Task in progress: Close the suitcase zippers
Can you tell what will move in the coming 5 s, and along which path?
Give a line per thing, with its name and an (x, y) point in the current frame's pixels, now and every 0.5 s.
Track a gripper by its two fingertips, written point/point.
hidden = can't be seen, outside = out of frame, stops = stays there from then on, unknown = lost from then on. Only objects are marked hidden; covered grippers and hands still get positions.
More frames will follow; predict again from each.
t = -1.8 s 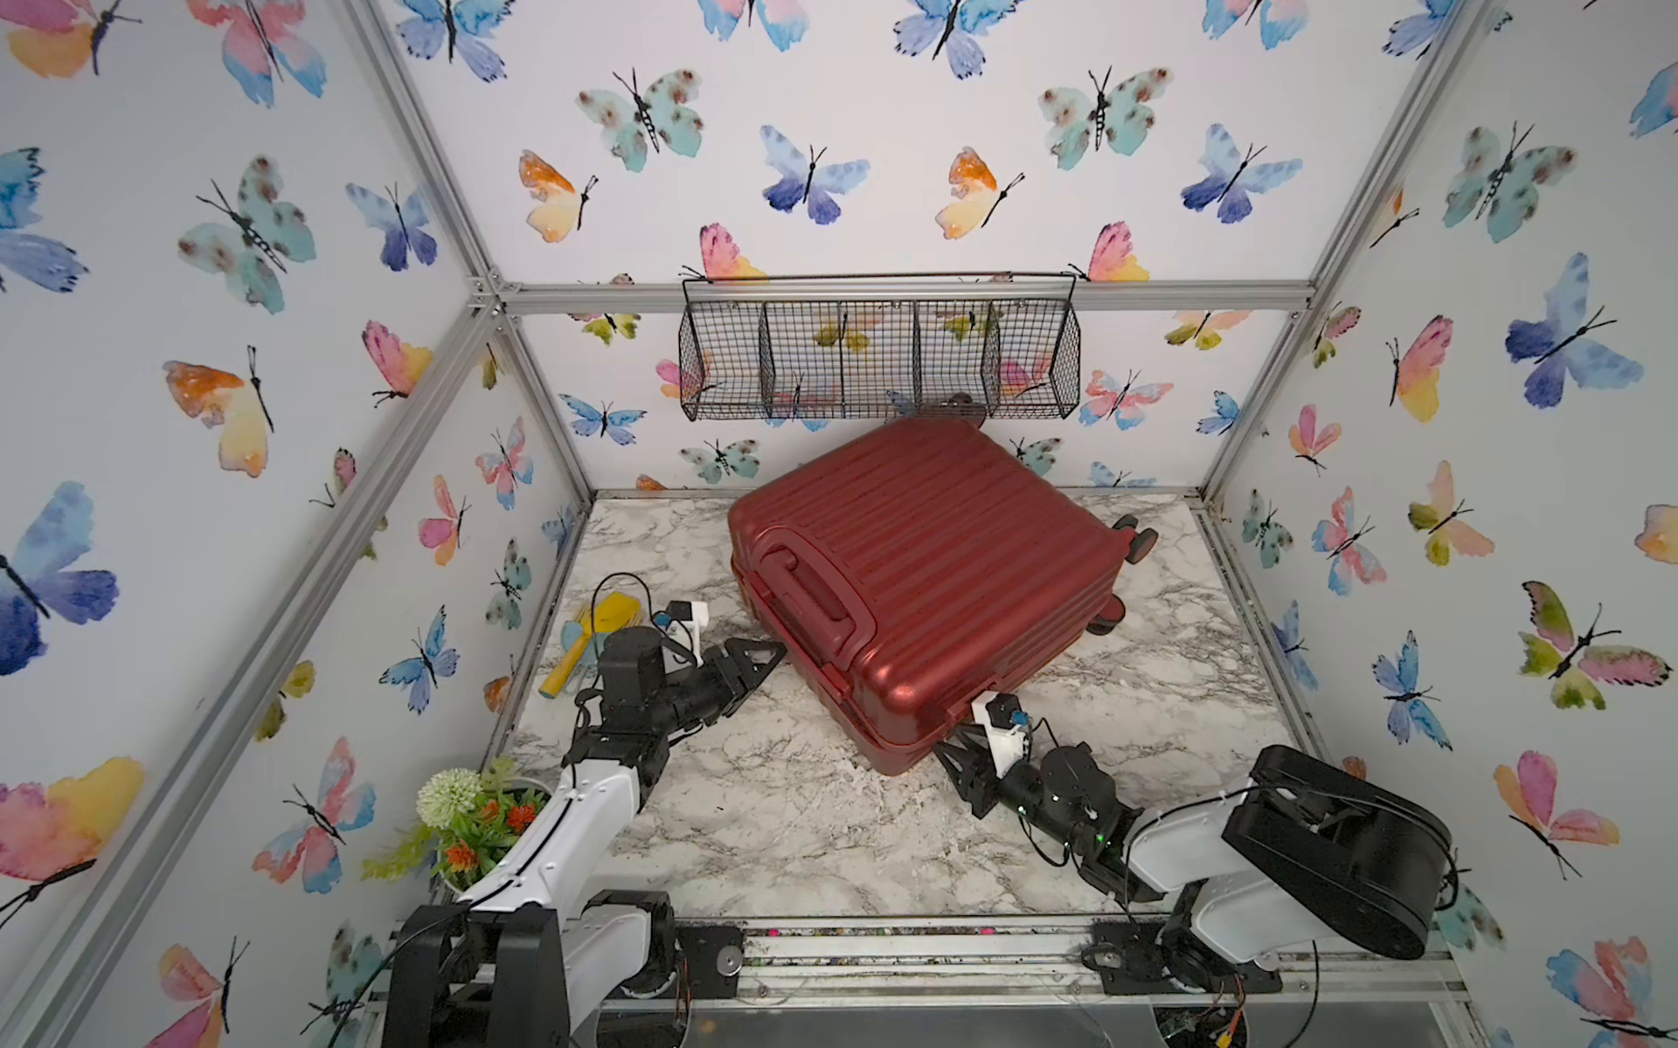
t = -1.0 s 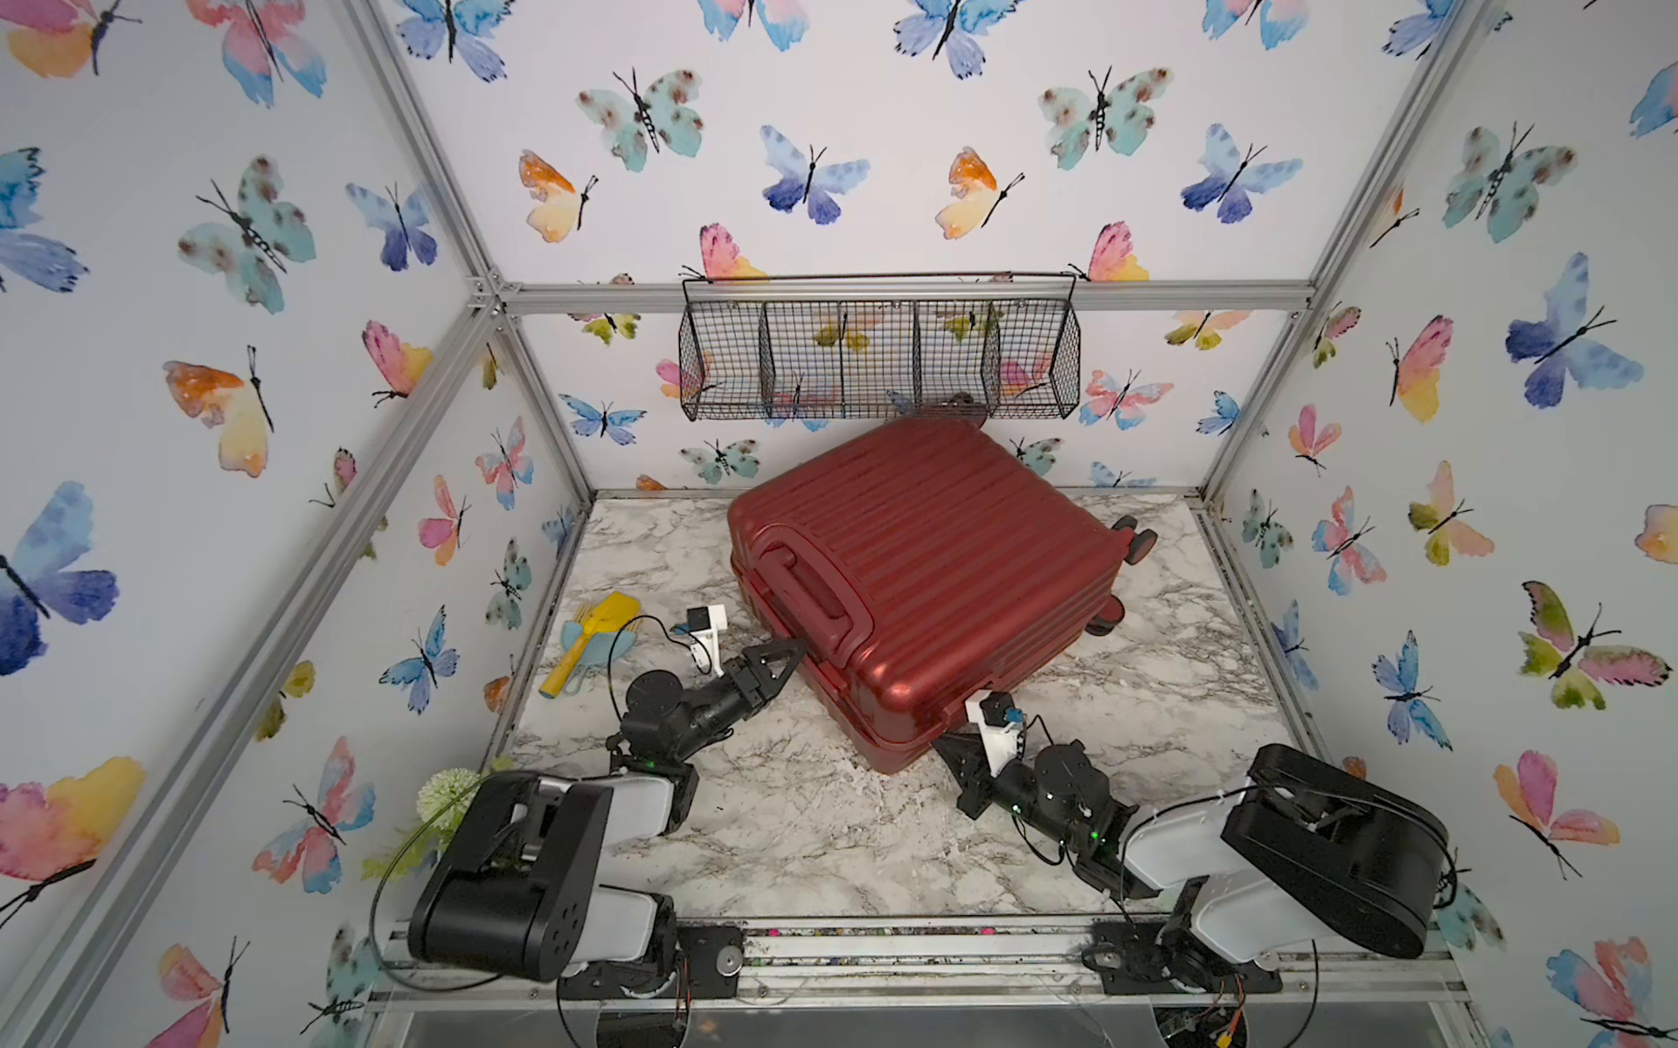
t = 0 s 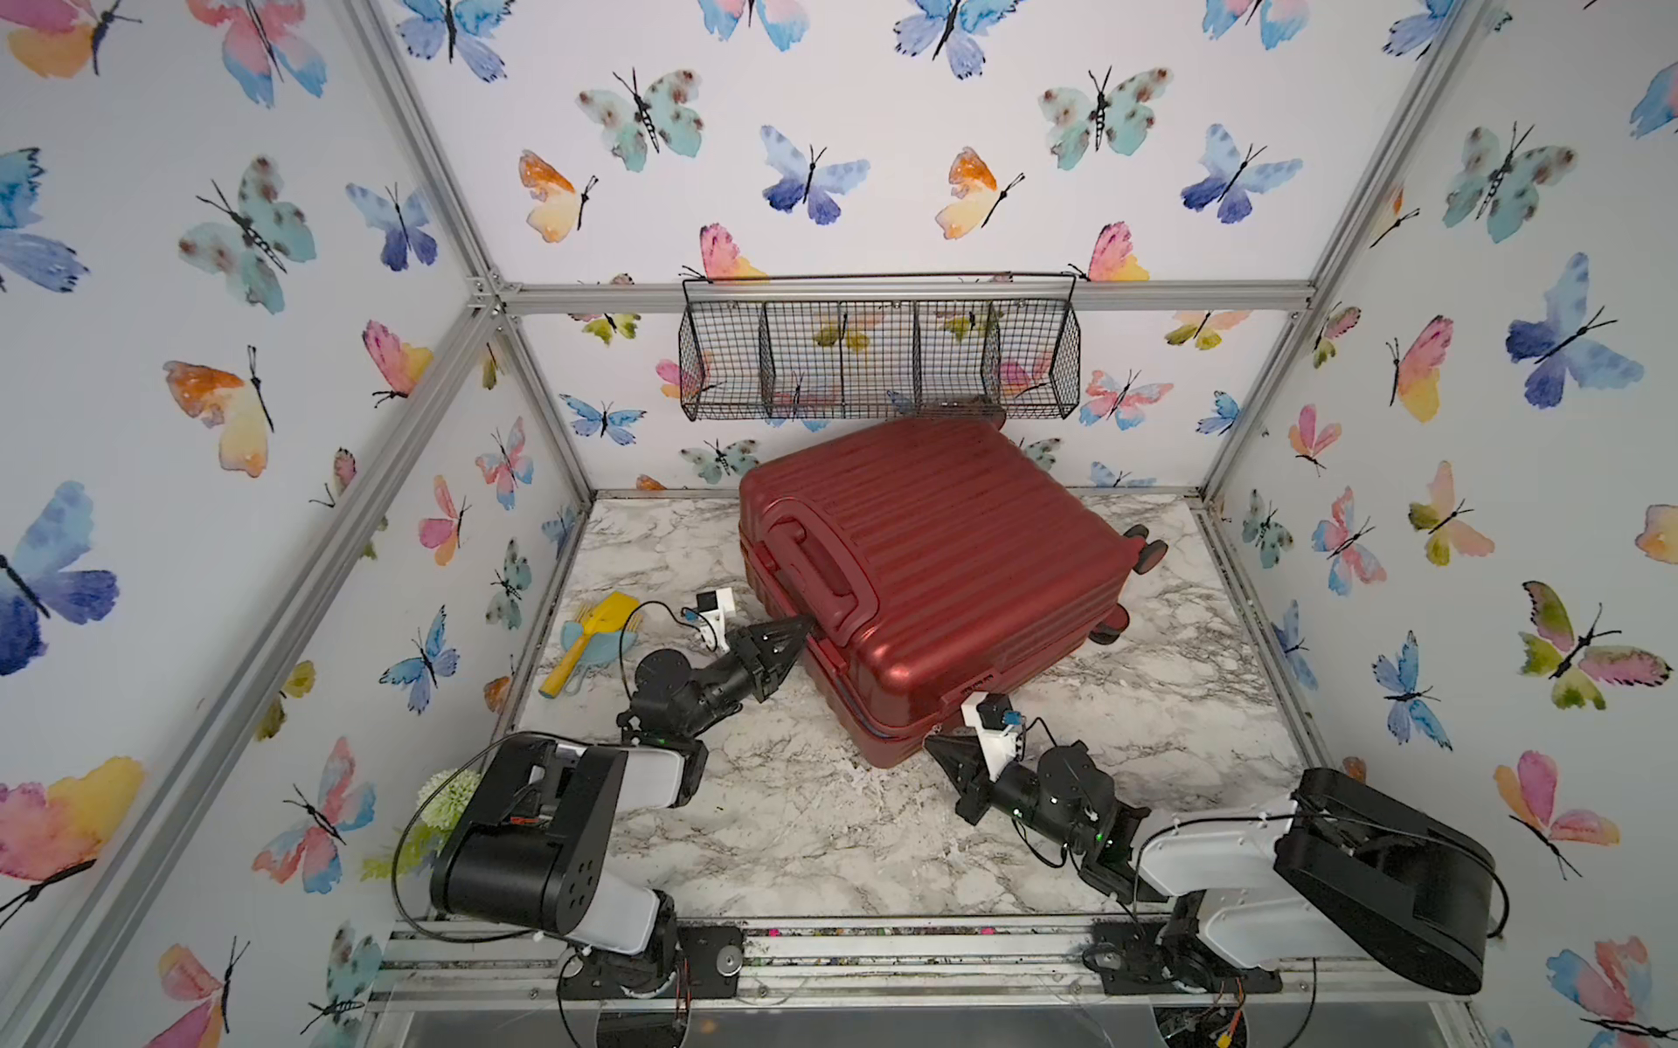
red hard-shell suitcase: (936, 576) (939, 576) (944, 571) (947, 569) (959, 588) (963, 600) (962, 603) (964, 603) (972, 599) (990, 587) (1009, 571)
robot's left gripper: (812, 627)/(812, 622) (816, 625)/(817, 619) (800, 607)/(803, 601) (807, 617)/(812, 610) (828, 654)/(835, 649) (825, 677)/(839, 675) (751, 671)/(773, 664) (743, 705)/(762, 693) (758, 711)/(776, 700) (761, 707)/(778, 700) (825, 732)/(852, 746)
robot's right gripper: (924, 744)/(925, 742) (875, 760)/(877, 758) (837, 730)/(839, 729) (823, 726)/(825, 725) (755, 736)/(790, 714) (806, 747)/(850, 707) (756, 688)/(803, 654) (773, 667)/(816, 641) (801, 656)/(839, 635) (828, 643)/(834, 639) (850, 611)/(858, 607)

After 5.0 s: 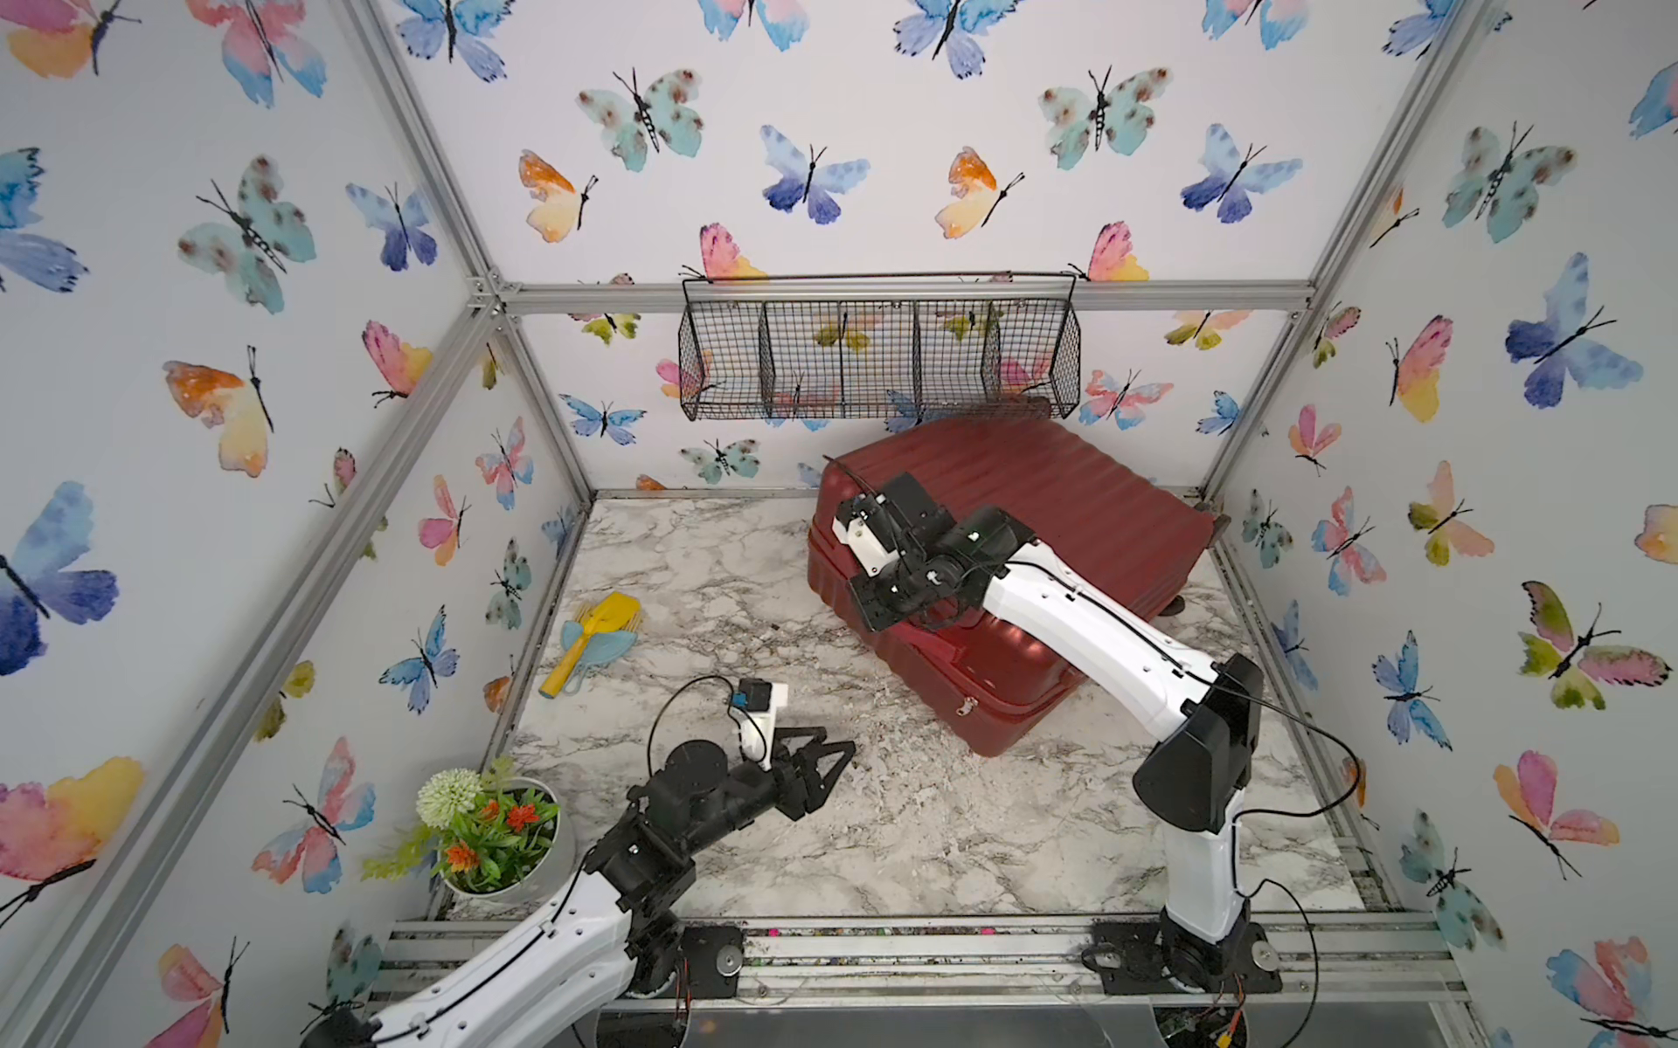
robot's left gripper: (825, 732)/(852, 746) (932, 703)/(969, 736) (954, 693)/(981, 714) (974, 706)/(981, 712) (947, 693)/(948, 695) (843, 634)/(845, 634) (818, 622)/(819, 622) (812, 631)/(813, 631) (815, 636)/(816, 636) (822, 632)/(823, 632) (771, 574)/(802, 572)
robot's right gripper: (850, 611)/(858, 607) (848, 612)/(856, 609) (847, 612)/(857, 608) (847, 611)/(857, 607) (855, 620)/(865, 616) (886, 656)/(895, 650) (933, 702)/(941, 695) (935, 687)/(979, 663) (1047, 445)/(1093, 462) (1079, 426)/(1118, 447) (1115, 437)/(1161, 463)

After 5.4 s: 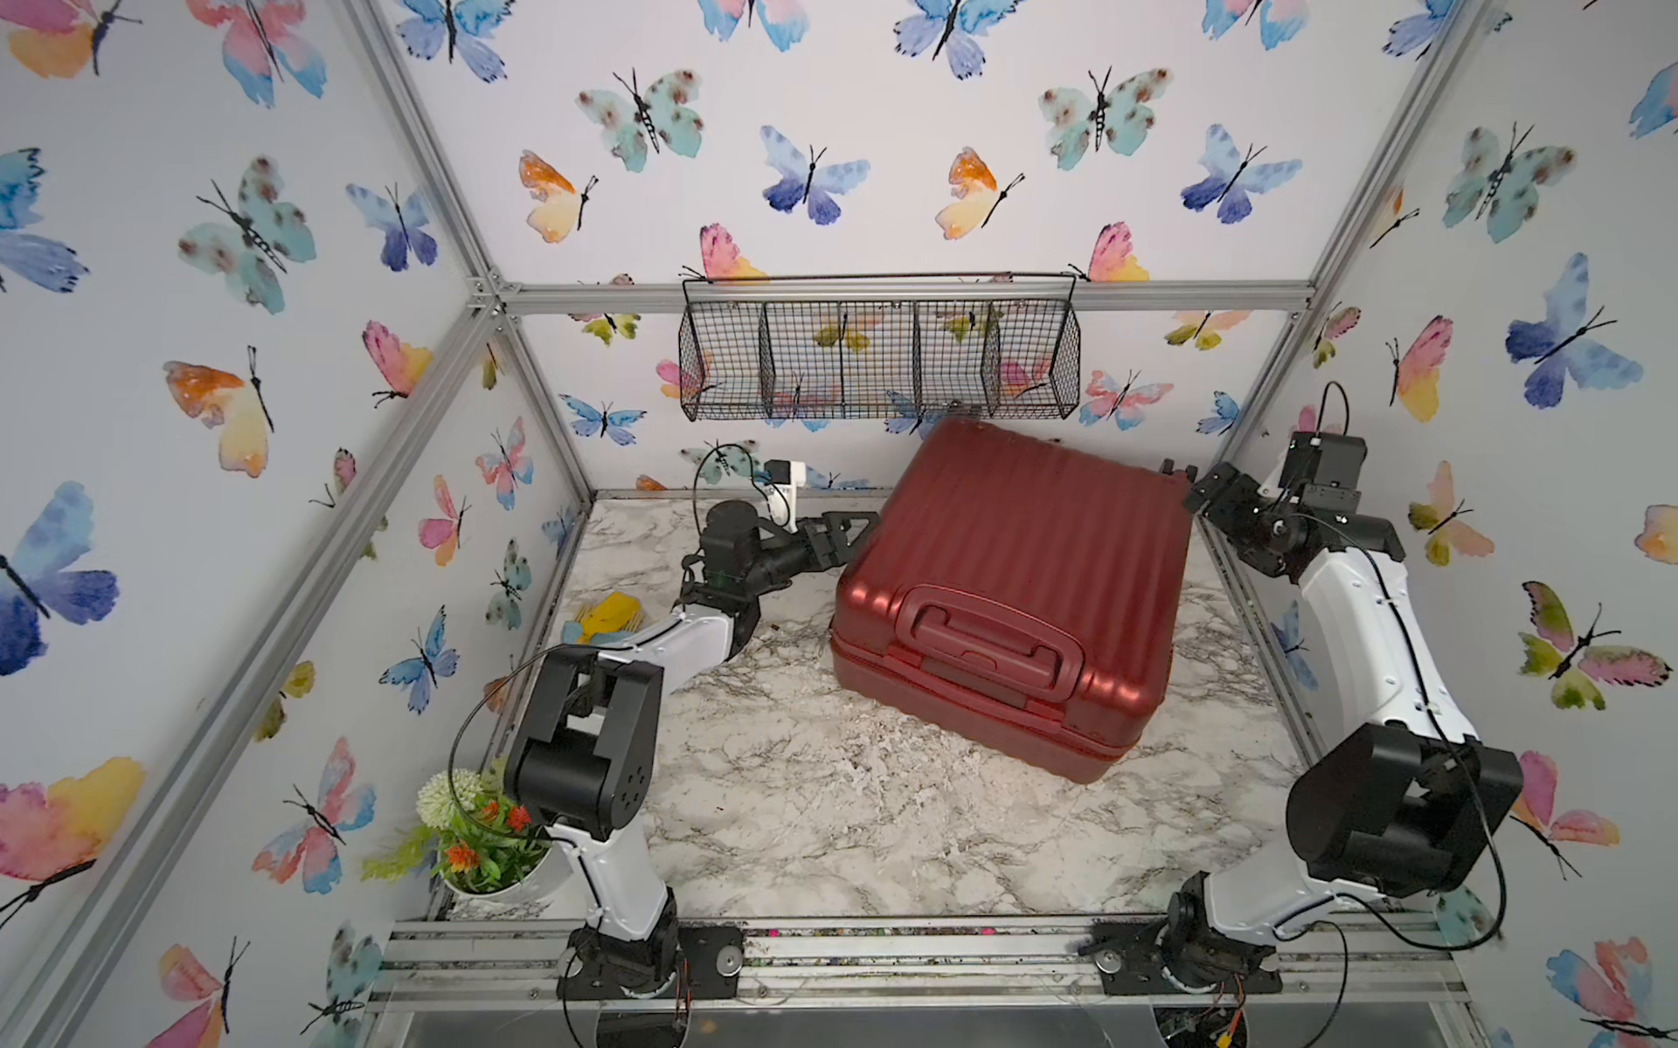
red hard-shell suitcase: (1012, 592) (1025, 610) (1021, 627) (1022, 636) (1025, 639) (1025, 639) (1024, 638) (1016, 626) (1012, 614) stops
robot's left gripper: (850, 520)/(876, 516) (874, 576)/(894, 578) (857, 653)/(892, 673) (836, 729)/(877, 752) (844, 804)/(883, 835) (873, 790)/(901, 813) (875, 788)/(892, 804) (869, 783)/(871, 785) (840, 726)/(842, 727) (834, 713)/(836, 714) (834, 712)/(836, 713)
robot's right gripper: (1186, 489)/(1239, 533) (1128, 506)/(1165, 538) (1097, 512)/(1147, 535) (964, 548)/(1016, 551) (949, 536)/(1001, 538) (950, 534)/(1002, 535) (951, 537)/(1002, 537) (951, 540)/(1002, 539) (968, 543)/(1013, 538) (917, 733)/(951, 694) (967, 747)/(1002, 712)

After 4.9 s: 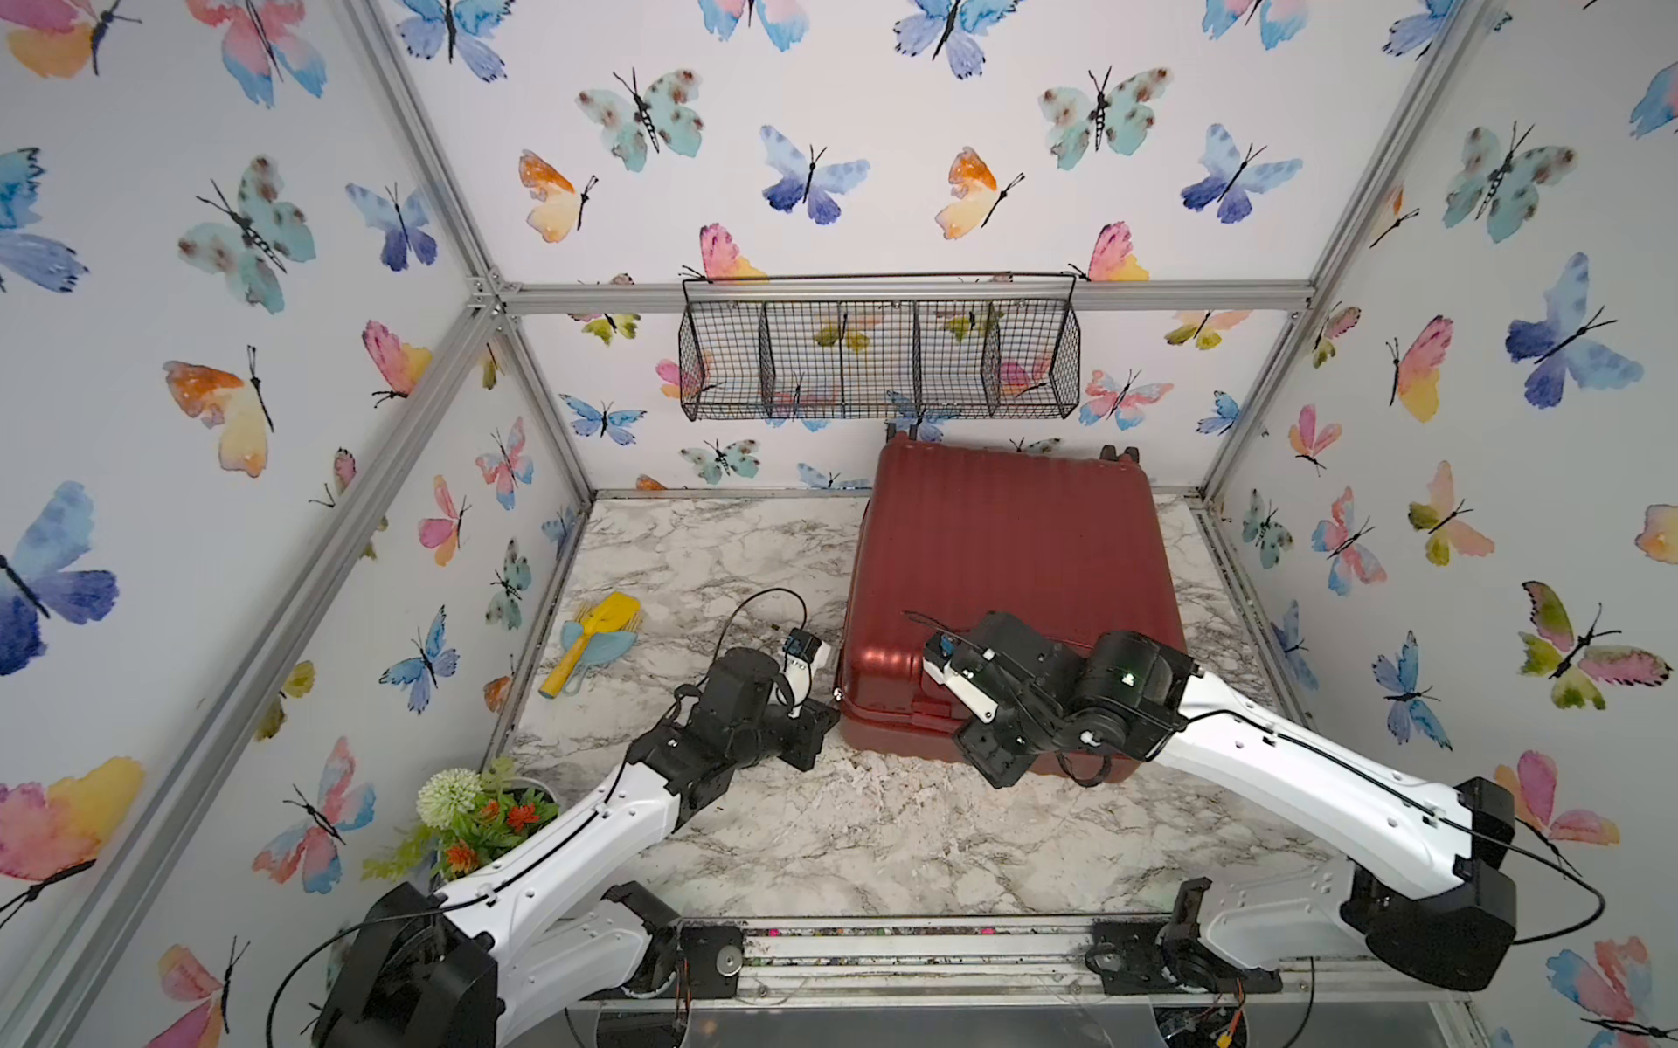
red hard-shell suitcase: (1012, 605) (1012, 603) (999, 603) (994, 605) (986, 601) (975, 603) (981, 601) (987, 600) (991, 600) (1061, 619) (1059, 621)
robot's left gripper: (834, 712)/(836, 713) (834, 706)/(836, 707) (821, 686)/(823, 687) (805, 673)/(807, 674) (802, 654)/(803, 655) (781, 645)/(783, 646) (796, 649)/(798, 650) (794, 607)/(795, 608) (804, 642)/(805, 643) (898, 752)/(899, 754) (883, 711)/(887, 714)
robot's right gripper: (964, 751)/(997, 716) (966, 762)/(999, 723) (954, 746)/(957, 739) (932, 751)/(935, 743) (915, 737)/(920, 729) (899, 722)/(903, 715) (911, 734)/(915, 727) (922, 871)/(922, 869) (844, 660)/(863, 639) (881, 542)/(933, 525) (909, 566)/(967, 547)

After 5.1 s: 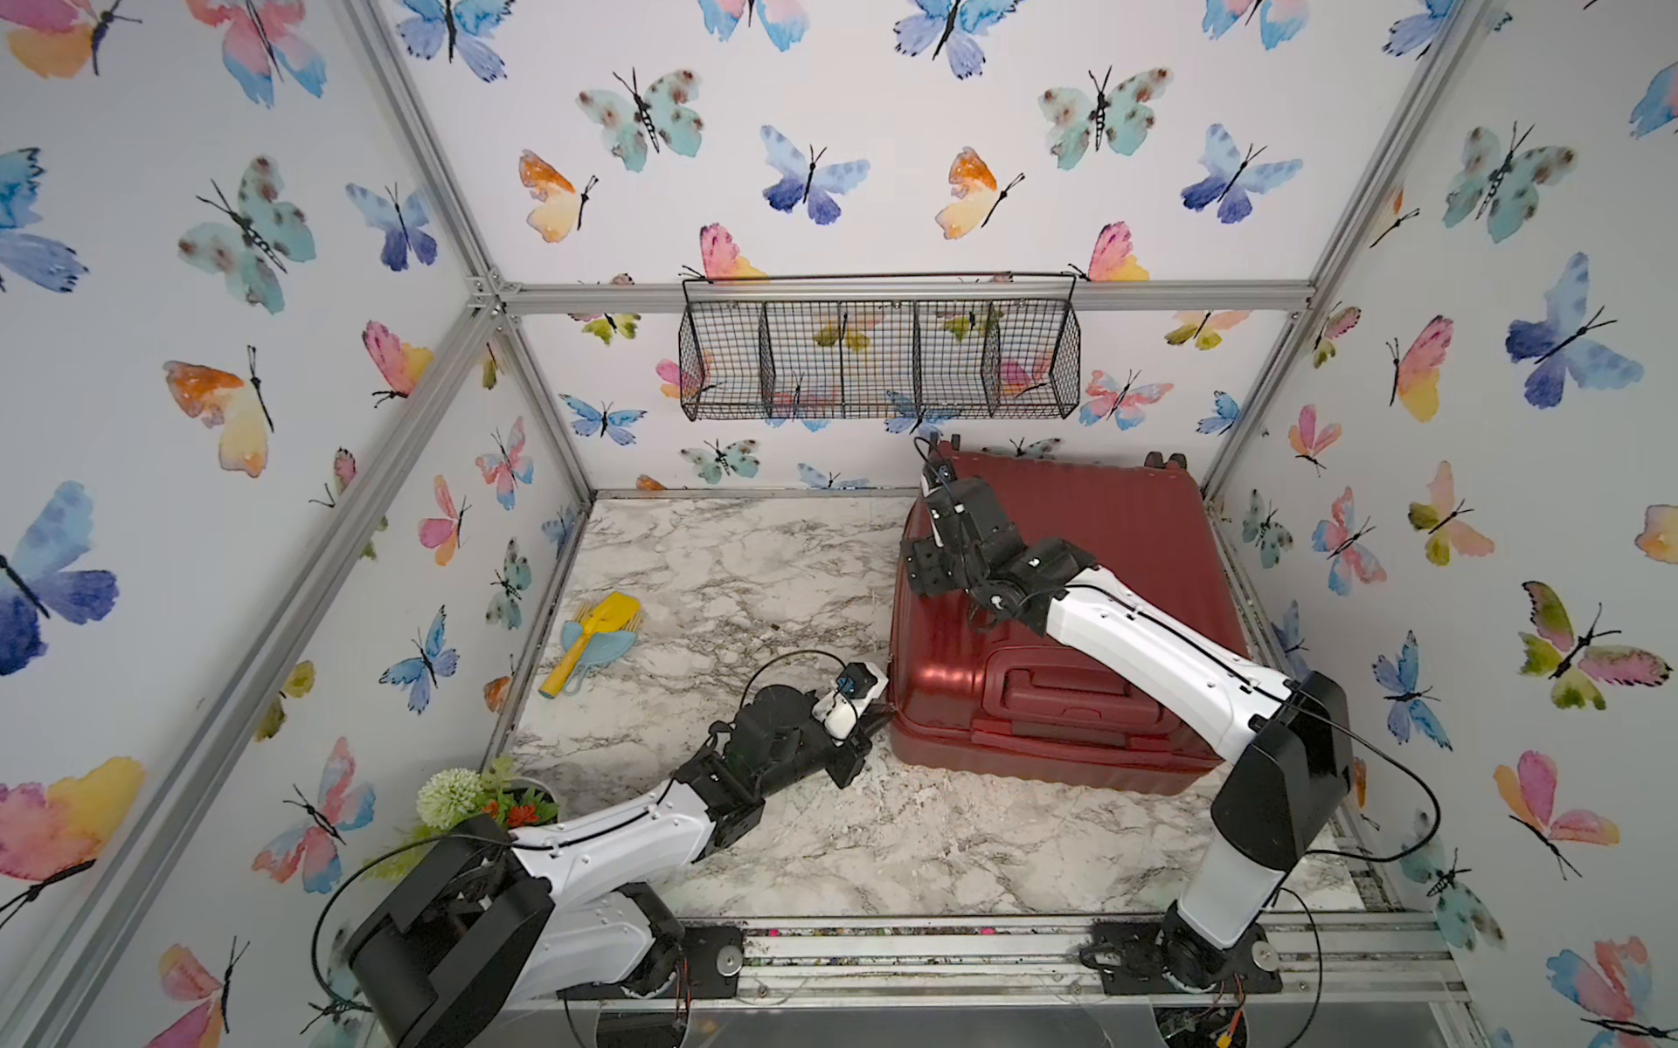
red hard-shell suitcase: (1059, 621) (1060, 621) (1062, 621) (1062, 621) (1068, 611) (1075, 600) (1075, 597) (1076, 597) (1076, 597) (1033, 594) (949, 589)
robot's left gripper: (882, 706)/(885, 710) (831, 629)/(860, 650) (851, 643)/(879, 670) (868, 678)/(888, 704) (869, 674)/(891, 705) (884, 659)/(906, 683) (862, 624)/(886, 642) (822, 624)/(855, 641) (856, 557)/(893, 564) (876, 587)/(905, 589) (769, 605)/(808, 608)
robot's right gripper: (909, 566)/(965, 548) (911, 565)/(964, 549) (915, 565)/(967, 548) (916, 565)/(967, 547) (916, 565)/(966, 548) (927, 554)/(971, 540) (926, 554)/(969, 541) (969, 549)/(1027, 535) (1209, 516)/(1272, 555) (1143, 524)/(1183, 551) (1066, 533)/(1122, 553)

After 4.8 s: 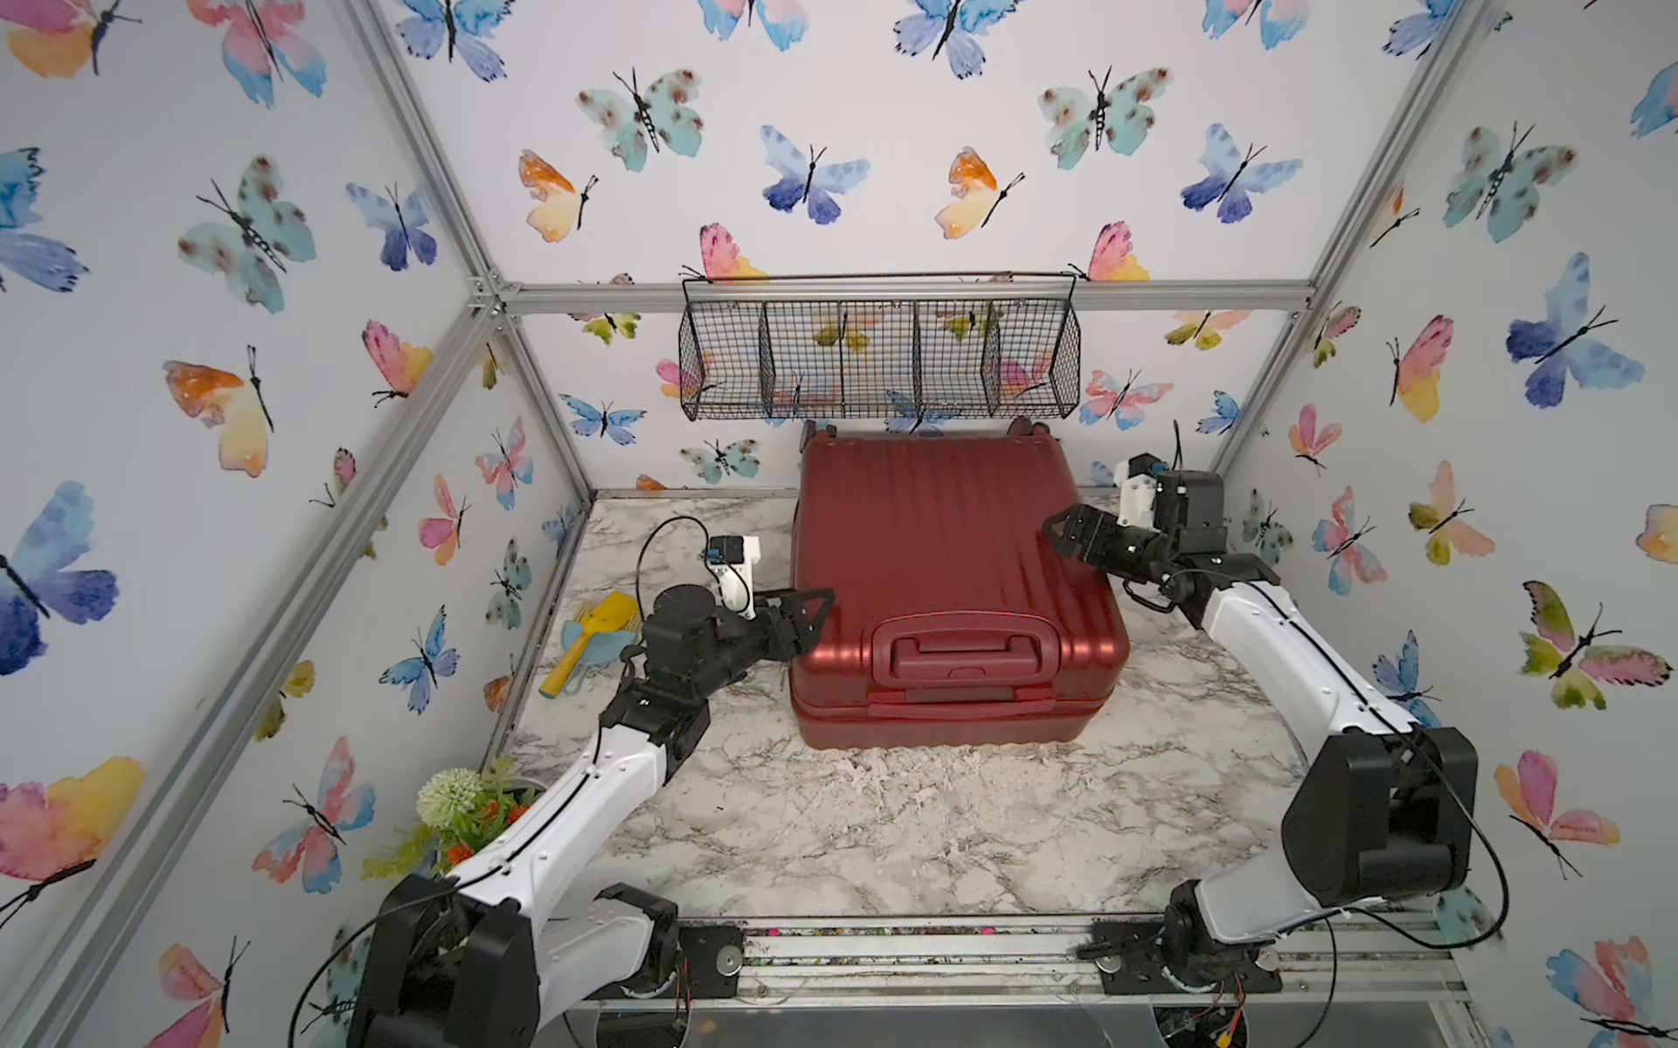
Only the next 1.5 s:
robot's left gripper: (800, 594)/(834, 595) (633, 655)/(690, 637) (605, 682)/(668, 660) (621, 657)/(688, 642)
robot's right gripper: (1044, 526)/(1089, 544) (1134, 608)/(1199, 632) (1127, 631)/(1193, 647) (1112, 638)/(1180, 648)

